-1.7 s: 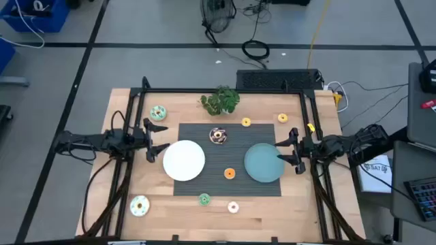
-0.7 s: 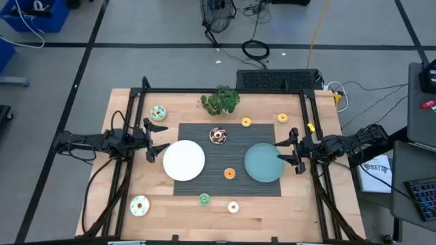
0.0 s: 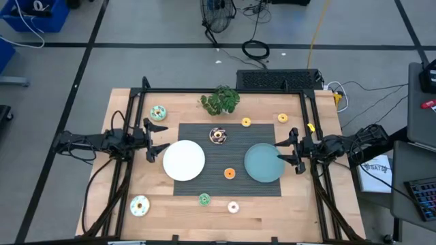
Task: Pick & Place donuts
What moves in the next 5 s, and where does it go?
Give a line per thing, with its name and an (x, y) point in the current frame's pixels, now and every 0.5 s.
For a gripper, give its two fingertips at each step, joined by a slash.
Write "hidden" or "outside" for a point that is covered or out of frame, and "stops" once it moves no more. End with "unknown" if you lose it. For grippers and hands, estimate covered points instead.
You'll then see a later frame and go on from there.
robot's right gripper: (276, 155)/(275, 145) (276, 155)/(275, 145) (276, 155)/(275, 145) (276, 155)/(275, 145) (276, 155)/(275, 145) (278, 145)/(277, 137) (284, 119)/(292, 114) (281, 116)/(293, 112) (276, 118)/(286, 114) stops

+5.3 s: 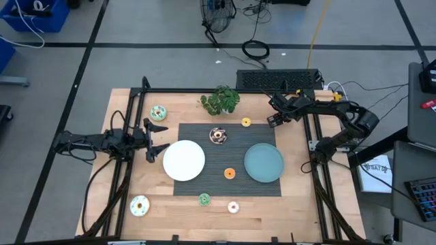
small yellow donut: hidden hidden hidden (248, 125) (235, 135) (230, 157) (234, 181) (249, 195) (259, 169) (264, 159) hidden
robot's right gripper: (280, 118)/(285, 115) (274, 118)/(280, 115) (262, 118)/(268, 115) (246, 122)/(251, 119) (232, 137)/(233, 133) (228, 159)/(226, 154) (234, 184)/(230, 179) (250, 198)/(245, 194) (258, 173)/(256, 167) (262, 161)/(263, 156) (264, 151)/(265, 146)

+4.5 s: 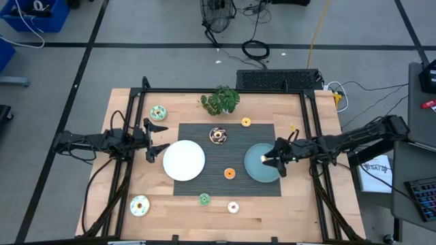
robot's right gripper: (262, 161)/(263, 156) (264, 151)/(265, 146) (263, 151)/(266, 146) (265, 156)/(268, 150) (260, 154)/(262, 148) (260, 156)/(263, 149) (258, 155)/(263, 145) (250, 137)/(256, 127) (245, 126)/(251, 117) stops

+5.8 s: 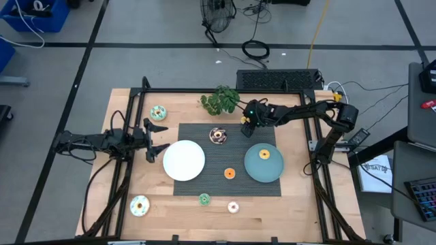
small yellow donut: (245, 120) (245, 120) (245, 120) (242, 123) (238, 126) (233, 138) (227, 150) (224, 164) (228, 174) (244, 170) (264, 160)
robot's right gripper: (244, 122)/(248, 117) (244, 122)/(248, 118) (244, 122)/(248, 118) (244, 122)/(247, 118) (238, 128)/(241, 124) (231, 133)/(233, 128) (225, 147)/(226, 142) (225, 167)/(225, 161) (227, 180)/(226, 173) (246, 173)/(246, 166) (268, 165)/(270, 160)

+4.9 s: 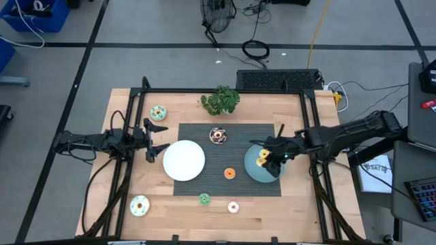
small yellow donut: (261, 161) (272, 157) stops
robot's right gripper: (262, 164)/(264, 159) (274, 160)/(278, 155) (278, 160)/(282, 156) (275, 162)/(279, 157) (274, 158)/(278, 154) (271, 159)/(275, 154) (273, 160)/(279, 153) (270, 161)/(276, 153) (268, 153)/(275, 147) (257, 140)/(263, 133) (249, 152)/(248, 141)

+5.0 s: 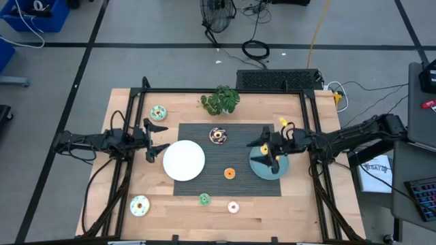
robot's right gripper: (250, 154)/(248, 143) (252, 182)/(245, 170) (236, 194)/(234, 179) (230, 211)/(229, 197) (234, 214)/(234, 201) (237, 212)/(238, 200) (236, 210)/(237, 199) (233, 212)/(234, 202) (232, 211)/(232, 201) (232, 210)/(232, 203) (231, 209)/(231, 205)

